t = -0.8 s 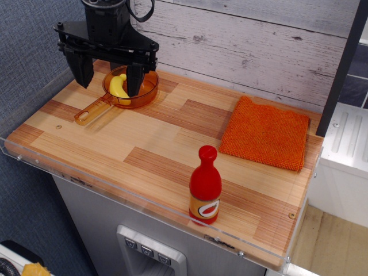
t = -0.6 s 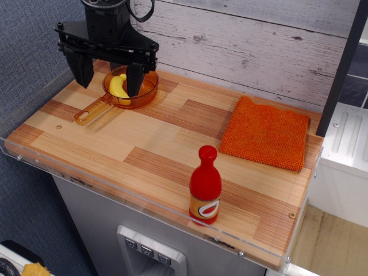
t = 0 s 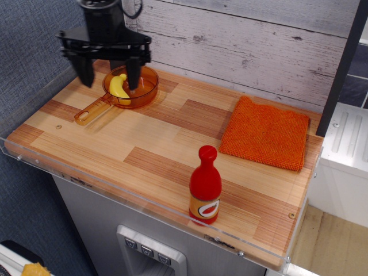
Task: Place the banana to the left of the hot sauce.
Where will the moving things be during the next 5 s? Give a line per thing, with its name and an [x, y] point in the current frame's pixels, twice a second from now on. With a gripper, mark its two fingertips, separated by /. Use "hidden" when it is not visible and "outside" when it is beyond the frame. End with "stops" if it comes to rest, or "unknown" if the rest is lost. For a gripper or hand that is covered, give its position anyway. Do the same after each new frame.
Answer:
yellow toy banana: [119, 89] [119, 89] [119, 89] [119, 89] [122, 89] [125, 89] [123, 83] [116, 68] [107, 68] [120, 91] [139, 126]
black robot gripper: [89, 86]/[133, 90] [94, 75]/[132, 75] [96, 77]/[131, 76] [100, 82]/[133, 82] [107, 90]/[136, 90] [112, 96]/[137, 97] [111, 90]/[132, 90] [105, 76]/[125, 75] [95, 77]/[118, 76] [108, 99]/[132, 100] [125, 135]/[149, 134]

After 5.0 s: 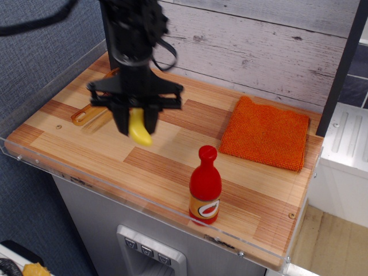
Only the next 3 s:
yellow toy banana: [139, 126] [143, 156] [144, 178] stops
black robot gripper: [125, 135]/[149, 134] [129, 165]/[153, 157] [131, 191]/[152, 177] [133, 193]/[154, 178] [122, 184]/[155, 166] [124, 150]/[165, 137] [148, 108]/[192, 110]

